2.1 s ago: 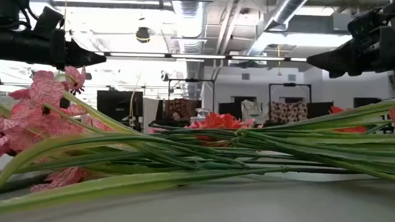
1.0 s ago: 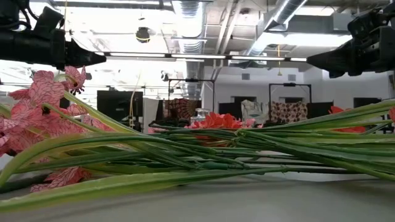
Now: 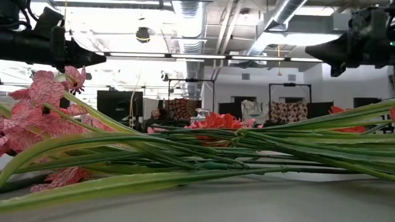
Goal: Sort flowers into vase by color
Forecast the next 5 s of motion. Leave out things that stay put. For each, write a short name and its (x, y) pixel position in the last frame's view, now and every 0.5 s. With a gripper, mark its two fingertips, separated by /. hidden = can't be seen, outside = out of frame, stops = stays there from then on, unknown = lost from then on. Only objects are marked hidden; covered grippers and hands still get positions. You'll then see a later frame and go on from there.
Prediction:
small red flower bunch: (312, 129) (312, 129) (312, 129) (312, 129) (312, 129) (312, 129) (313, 130) (316, 130) (312, 126) (282, 100) (235, 70)
robot's left gripper: (106, 60)/(106, 60) (106, 60)/(106, 60) (106, 60)/(106, 60) (106, 60)/(106, 60) (106, 60)/(106, 60) (106, 60)/(106, 60) (106, 60)/(106, 60) (106, 60)/(106, 60) (106, 60)/(106, 60) (106, 60)/(106, 60) (107, 48)/(107, 44)
robot's right gripper: (305, 50)/(304, 51) (305, 41)/(303, 55) (300, 33)/(299, 47) (282, 37)/(281, 48) (273, 44)/(268, 55) (279, 86)/(269, 93) (290, 131)/(278, 133) (295, 148)/(284, 149) (300, 140)/(298, 140) (286, 101)/(284, 102) (228, 73)/(225, 71)

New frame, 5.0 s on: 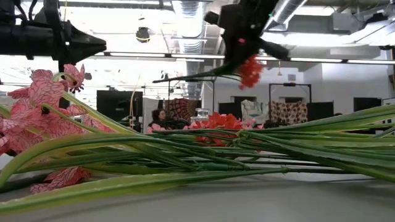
small red flower bunch: (235, 70) (197, 47) (188, 43) (184, 38) (182, 34) (180, 30) (178, 27) (178, 32) (178, 33) (206, 33) (211, 40)
robot's left gripper: (107, 48)/(107, 44) (118, 45)/(119, 35) (154, 32)/(155, 20) (171, 42)/(173, 30) (173, 36)/(174, 24) (173, 31)/(173, 24) (173, 29)/(173, 28) (172, 40)/(172, 39) (173, 47)/(173, 46) (205, 53)/(205, 52) (215, 51)/(215, 51)
robot's right gripper: (228, 73)/(225, 71) (194, 50)/(192, 48) (187, 44)/(186, 42) (183, 38)/(181, 36) (177, 30)/(175, 27) (174, 29)/(172, 26) (174, 30)/(171, 24) (184, 40)/(183, 28) (211, 45)/(213, 36) (241, 51)/(245, 52) (255, 72)/(259, 72)

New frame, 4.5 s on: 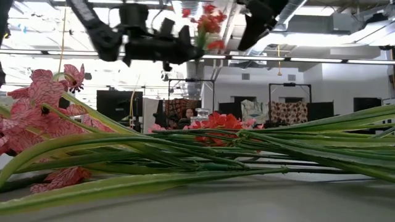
small red flower bunch: (206, 33) (211, 40) (216, 48) (216, 64) (213, 74) (212, 74) (212, 73) (212, 73) (212, 73) (212, 73) hidden
robot's left gripper: (205, 53)/(205, 52) (215, 51)/(215, 51) (214, 67)/(214, 67) (208, 84)/(212, 83) (192, 84)/(197, 83) (179, 68)/(181, 64) (193, 46)/(190, 37) (229, 53)/(224, 41) (253, 100)/(240, 95) (260, 122)/(247, 120) (254, 127)/(242, 127)
robot's right gripper: (241, 51)/(245, 52) (255, 72)/(259, 72) (252, 76)/(256, 76) (251, 77)/(255, 77) (250, 76)/(255, 77) (250, 76)/(255, 78) (250, 77)/(255, 78) (250, 76)/(254, 77) (250, 76)/(255, 77) (253, 77)/(257, 78) (249, 58)/(253, 60)

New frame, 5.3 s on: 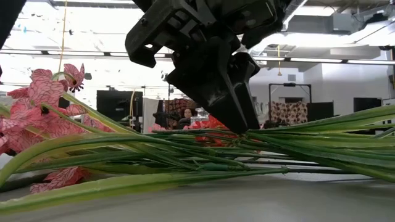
red flower bunch with long leaves: (337, 139) (337, 139) (340, 138) (341, 117) (320, 41) (263, 5) (237, 8) (210, 11) (200, 13) (199, 15) (207, 32)
red flower bunch with long leaves: (197, 132) (197, 132) (198, 132) (198, 130) (189, 126) (171, 128) (173, 128) stops
robot's left gripper: (252, 128)/(239, 130) (252, 158)/(240, 164) (265, 146)/(255, 151) (264, 143)/(263, 143) (259, 49)/(259, 49) outside (236, 2)/(236, 2) (217, 29)/(217, 29) (192, 33)/(192, 33) (199, 42)/(199, 42) (207, 56)/(207, 56)
robot's right gripper: (244, 44)/(248, 48) (242, 26)/(245, 32) (256, 22)/(258, 28) (258, 31)/(261, 35) (261, 40)/(264, 42) (277, 24)/(283, 26) (279, 34)/(284, 35) (286, 43)/(291, 45) (270, 56)/(277, 58) (250, 70)/(256, 71) (246, 80)/(253, 80)

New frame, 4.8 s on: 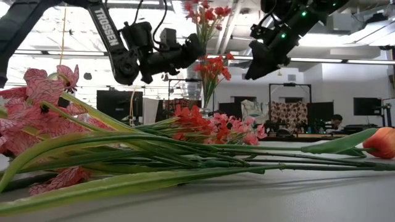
red flower bunch with long leaves: (206, 27) (210, 40) (215, 53) (223, 61) stops
red flower bunch with long leaves: (175, 127) (175, 127) (175, 127) (175, 127) (175, 127) (175, 127) (174, 127) (173, 127) (175, 121) (188, 96) (199, 49)
robot's left gripper: (205, 51)/(205, 51) (209, 60)/(210, 60) (205, 67)/(211, 65) (201, 70)/(212, 69) (189, 69)/(196, 64) (161, 91)/(165, 81) (144, 125)/(149, 120) (138, 143)/(142, 142) (140, 142)/(140, 142) (161, 105)/(161, 105) (216, 41)/(216, 41)

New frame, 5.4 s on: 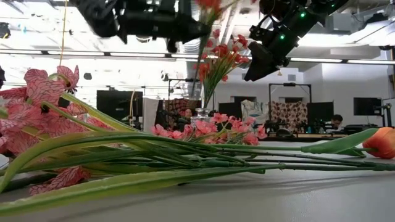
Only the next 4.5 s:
red flower bunch with long leaves: (208, 15) (185, 18) (196, 33) (201, 44) (199, 51) (194, 57) (188, 61) stops
robot's left gripper: (210, 29)/(210, 29) (192, 31)/(192, 31) (201, 48)/(201, 48) (206, 63)/(206, 63) (202, 76)/(209, 72) (196, 79)/(204, 77) (176, 64)/(182, 63) (145, 62)/(148, 60) (143, 67)/(143, 63) (144, 66)/(146, 61)
robot's right gripper: (246, 79)/(253, 80) (246, 79)/(253, 80) (246, 79)/(253, 80) (246, 79)/(253, 80) (246, 79)/(253, 80) (249, 75)/(255, 76) (247, 72)/(253, 73) (244, 63)/(251, 71) (249, 52)/(261, 67) (246, 96)/(262, 108)

